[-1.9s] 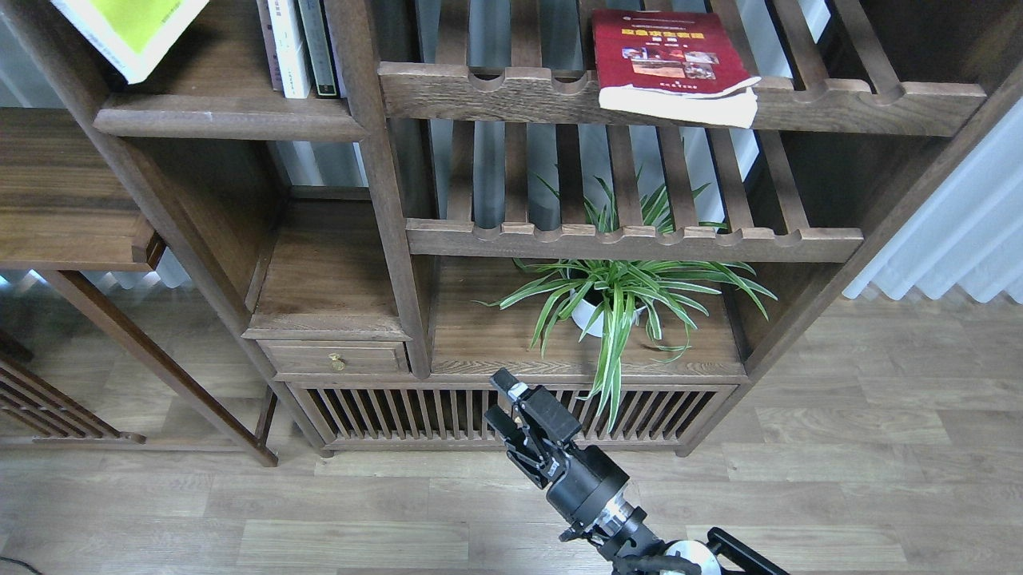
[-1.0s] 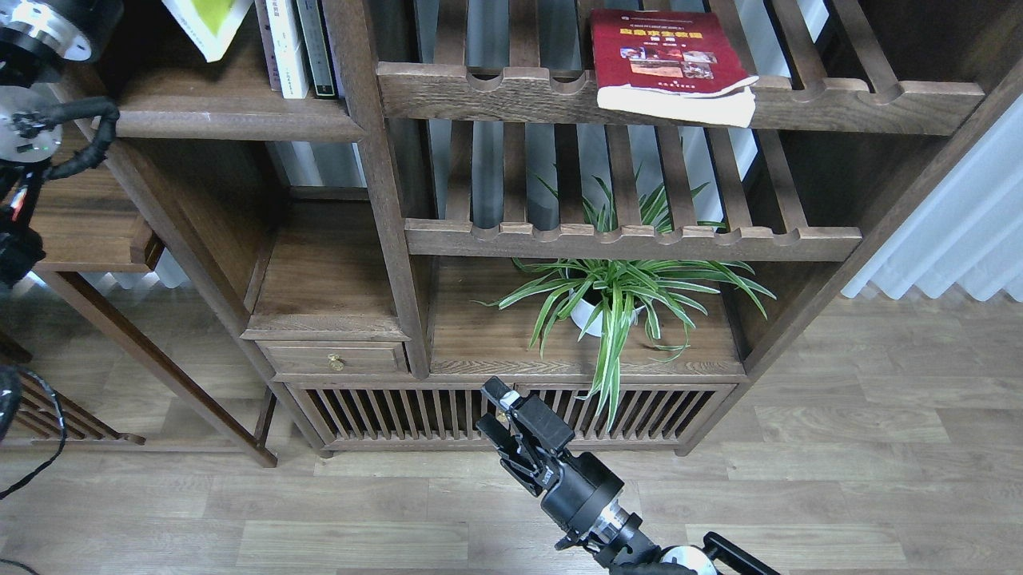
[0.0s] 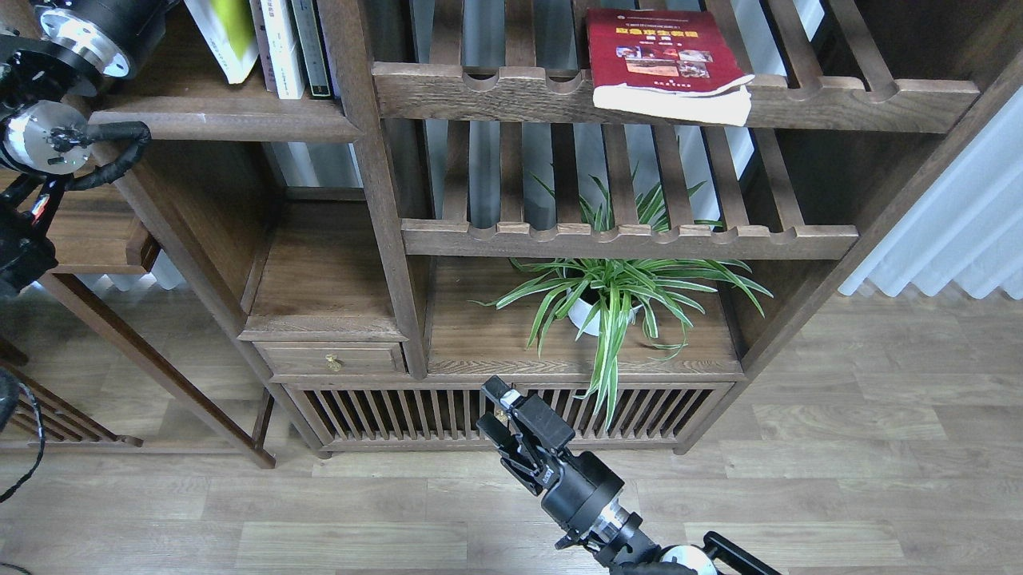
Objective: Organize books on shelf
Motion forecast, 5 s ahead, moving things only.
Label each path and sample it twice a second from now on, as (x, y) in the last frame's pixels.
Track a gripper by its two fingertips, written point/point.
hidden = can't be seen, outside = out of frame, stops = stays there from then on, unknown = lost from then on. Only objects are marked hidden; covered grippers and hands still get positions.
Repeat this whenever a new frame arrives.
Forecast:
robot's left gripper: outside outside outside outside outside outside outside outside outside outside/(363, 61) (341, 85)/(418, 151)
robot's right gripper: (508, 380)/(457, 425) (508, 381)/(457, 425) (508, 381)/(457, 426) (509, 382)/(458, 426) (510, 381)/(459, 425) (512, 365)/(459, 408) (544, 298)/(484, 333) (580, 251)/(515, 282) (617, 184)/(546, 213) (658, 137)/(587, 158) (685, 92)/(615, 107)

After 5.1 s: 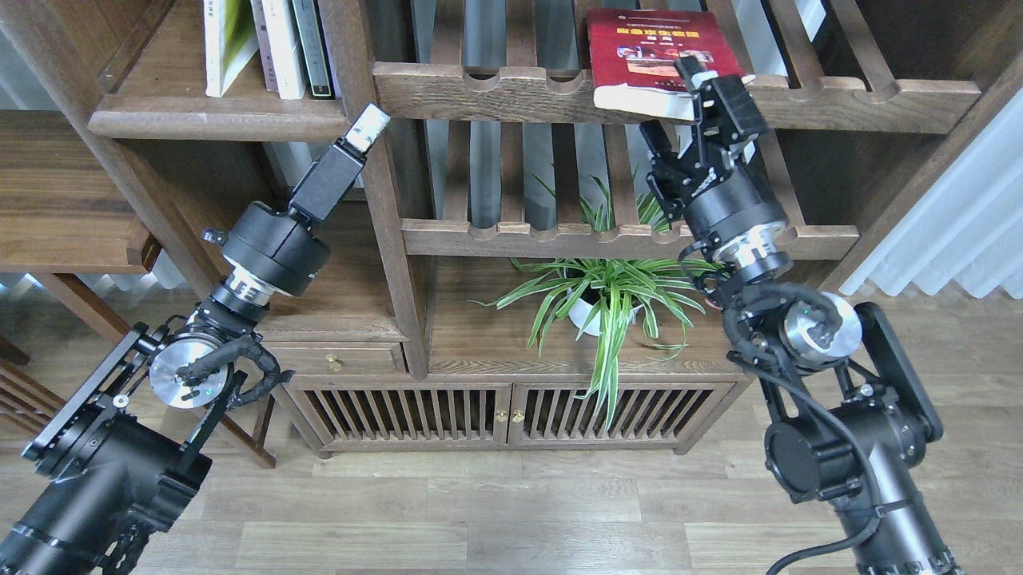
red book: (671, 64) (671, 64) (670, 64) (671, 57) (677, 46) (696, 51) (585, 149) (554, 226) (522, 272) (512, 288) (506, 297)
robot's left gripper: (344, 86)/(421, 152) (342, 87)/(420, 152) (342, 86)/(418, 151) (338, 84)/(415, 150) (338, 87)/(414, 151) (322, 129)/(401, 170) (371, 135)/(442, 177) (374, 146)/(441, 194) (438, 217)/(493, 273) (455, 233)/(504, 286) (474, 257)/(488, 273)
robot's right gripper: (694, 93)/(625, 106) (700, 83)/(633, 96) (679, 77)/(629, 86) (653, 75)/(631, 79) (653, 64)/(648, 64) (669, 59)/(666, 60) (561, 190)/(558, 191) (536, 267)/(533, 269) (512, 302)/(510, 304) (501, 319)/(498, 321) (497, 329)/(494, 331)

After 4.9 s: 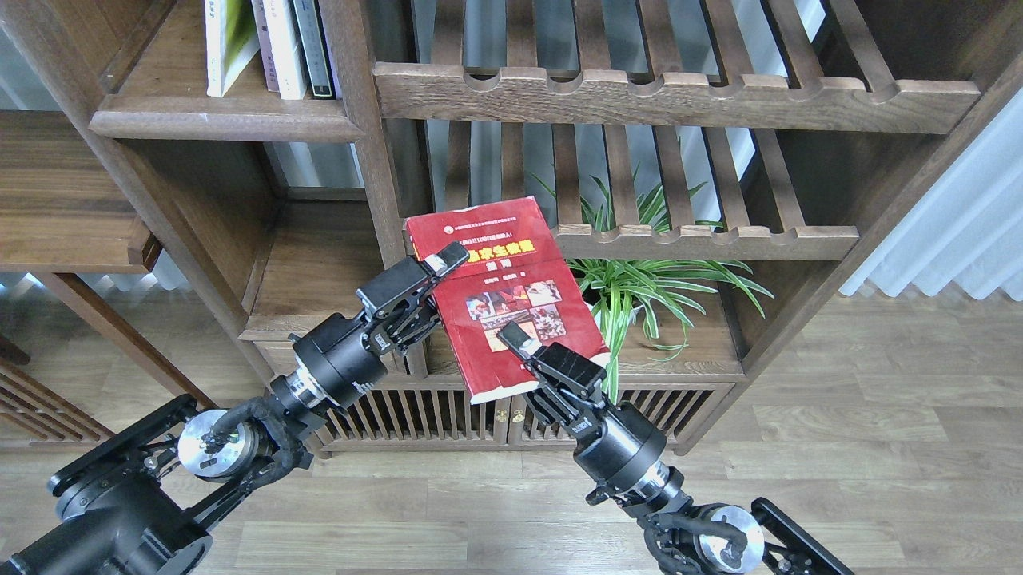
red book: (505, 299) (509, 285) (508, 284) (501, 281) (431, 274) (391, 235) (312, 113) (195, 41) (131, 8) hidden hidden
robot's left gripper: (472, 255)/(488, 273) (488, 265)/(491, 269) (487, 272)/(490, 276) (475, 264)/(477, 266) (405, 257)/(406, 258) (376, 225)/(376, 225) (273, 51)/(273, 51) outside outside outside outside
robot's right gripper: (497, 331)/(495, 333) (496, 325)/(493, 328) (509, 312)/(483, 335) (530, 300)/(487, 338) (566, 280)/(514, 319) (558, 281)/(506, 319) (550, 285)/(498, 324) (547, 286)/(495, 325) (529, 293)/(478, 336) (491, 314)/(439, 368) (473, 330)/(421, 389)

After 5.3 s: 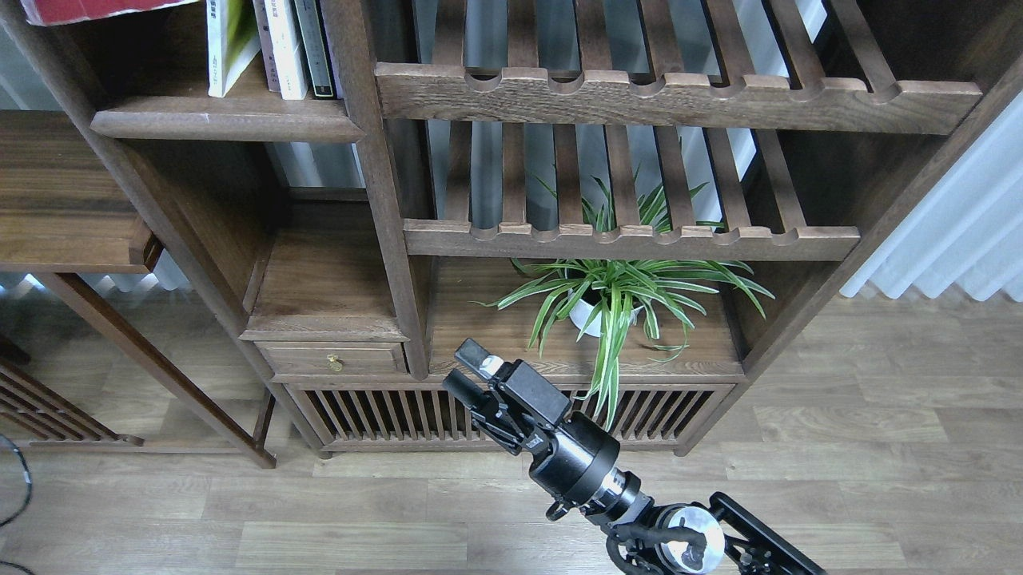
red book: (104, 3) (99, 3) hidden hidden hidden (163, 16) (180, 30) (198, 35) stops
robot's right gripper: (475, 332)/(422, 392) (478, 333)/(424, 393) (482, 330)/(428, 390) (481, 330)/(427, 390) (481, 330)/(426, 391) (483, 330)/(428, 389) (486, 329)/(431, 387) (483, 330)/(429, 389) (483, 331)/(429, 391) (486, 298)/(430, 355) (513, 190)/(445, 237)

